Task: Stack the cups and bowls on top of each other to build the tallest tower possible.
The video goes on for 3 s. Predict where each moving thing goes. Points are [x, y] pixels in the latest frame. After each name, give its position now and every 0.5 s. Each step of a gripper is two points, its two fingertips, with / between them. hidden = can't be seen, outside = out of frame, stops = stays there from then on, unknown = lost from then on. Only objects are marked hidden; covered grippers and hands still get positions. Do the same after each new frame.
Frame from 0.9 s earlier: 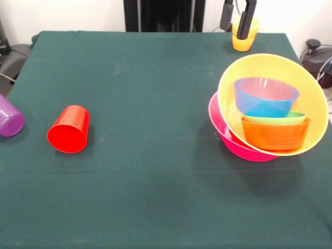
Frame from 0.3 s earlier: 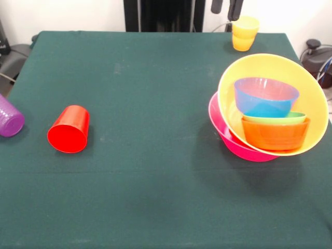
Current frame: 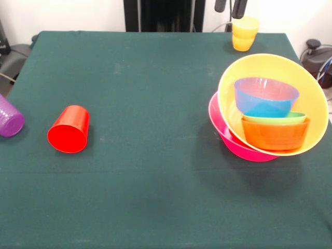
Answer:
gripper: [234, 16]/[221, 11] [237, 23]/[224, 18] [226, 32]/[214, 26] [232, 35]/[220, 29] [233, 37]/[222, 31] [238, 38]/[228, 32] [234, 37]/[225, 30]

